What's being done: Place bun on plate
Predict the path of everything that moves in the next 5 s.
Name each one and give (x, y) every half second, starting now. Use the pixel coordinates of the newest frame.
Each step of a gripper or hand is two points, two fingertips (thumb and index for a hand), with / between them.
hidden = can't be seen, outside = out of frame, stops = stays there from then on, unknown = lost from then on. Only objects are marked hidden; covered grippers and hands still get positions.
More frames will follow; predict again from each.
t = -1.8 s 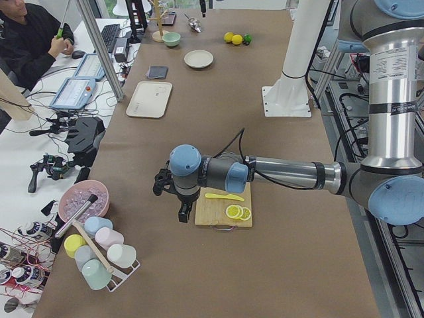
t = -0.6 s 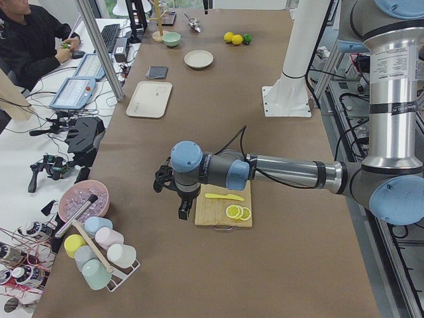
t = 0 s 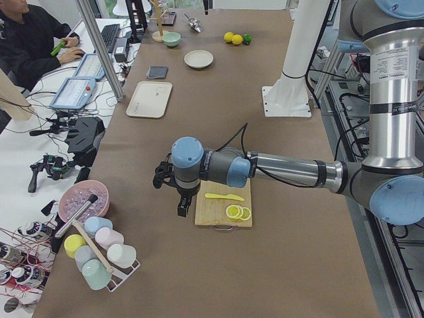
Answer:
hand on the left: (75, 48)/(85, 52) (73, 48)/(82, 49) (71, 47)/(80, 47) (70, 46)/(78, 44) (71, 43)/(78, 43) (67, 46)/(73, 47) (61, 50)/(66, 53) stops
hand on the right: (61, 40)/(65, 46) (77, 37)/(83, 40) (94, 34)/(101, 33) (101, 32)/(110, 30) (83, 35)/(90, 35) (73, 39)/(78, 43) (63, 44)/(66, 51) stops
robot's right gripper: (207, 15)/(206, 10) (207, 15)/(206, 10) (207, 15)/(206, 10) (206, 16)/(205, 11) (205, 17)/(204, 12) (205, 17)/(204, 12) (205, 17)/(204, 12) (204, 28)/(202, 24) (202, 42)/(201, 38) (201, 51)/(201, 48) (201, 52)/(201, 52)

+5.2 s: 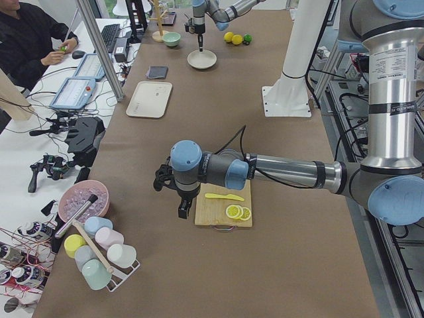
cream round plate: (202, 59) (206, 73) (210, 87) (212, 95) stops
small pale bun: hidden hidden (207, 170) (207, 170) (207, 170) (207, 170) (207, 156) (207, 127) (208, 106) (210, 103) (212, 99)
robot's left gripper: (186, 214)/(193, 193) (186, 214)/(193, 192) (187, 194)/(191, 174) (203, 181)/(202, 163) (209, 176)/(208, 161) (209, 177)/(209, 165) (208, 167)/(208, 162) (203, 129)/(203, 126) (213, 103)/(212, 99) (215, 99)/(215, 96) (215, 100)/(214, 94)
robot's right gripper: (201, 52)/(201, 52) (200, 61)/(200, 61) (210, 80)/(211, 80) (214, 87)/(215, 85) (206, 77)/(209, 74) (204, 73)/(207, 70) (202, 69)/(205, 65) (200, 61)/(203, 58) (199, 54)/(201, 51) (201, 46)/(202, 43) (202, 45)/(203, 41)

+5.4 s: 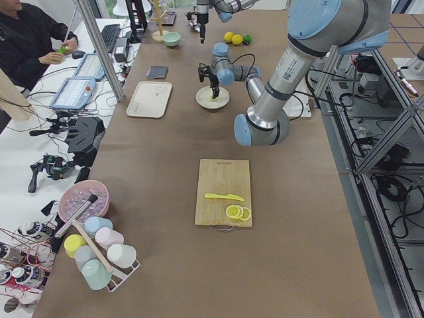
hand on the right: (62, 44)/(66, 51) (61, 44)/(65, 51) (56, 38)/(58, 42) (45, 21)/(40, 16) (42, 13)/(36, 7) (43, 10)/(37, 4) (45, 6)/(39, 2) (45, 6)/(40, 1) (46, 6)/(41, 1) (49, 14)/(46, 11) (53, 25)/(53, 25)
robot's left gripper: (214, 99)/(212, 90) (205, 106)/(205, 94) (191, 127)/(194, 113) (187, 161)/(194, 145) (196, 175)/(202, 157) (195, 195)/(201, 175) (190, 211)/(197, 190) (192, 217)/(199, 195) (191, 217)/(197, 195) stops
robot's right gripper: (202, 44)/(203, 41) (204, 38)/(203, 34) (209, 25)/(207, 20) (212, 20)/(210, 15) (212, 20)/(210, 15) (211, 20)/(210, 15) (211, 20)/(209, 14) (212, 18)/(210, 13) (209, 14)/(207, 9) (207, 11)/(205, 4) (207, 11)/(204, 4)

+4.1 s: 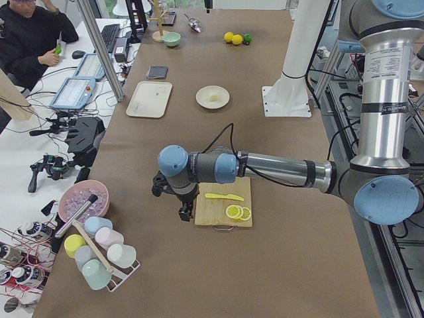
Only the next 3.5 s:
hand on the right: (46, 6)/(41, 1) (50, 17)/(48, 15) (54, 28)/(55, 29) (57, 37)/(61, 41) (57, 41)/(61, 45) (58, 44)/(62, 49) stops

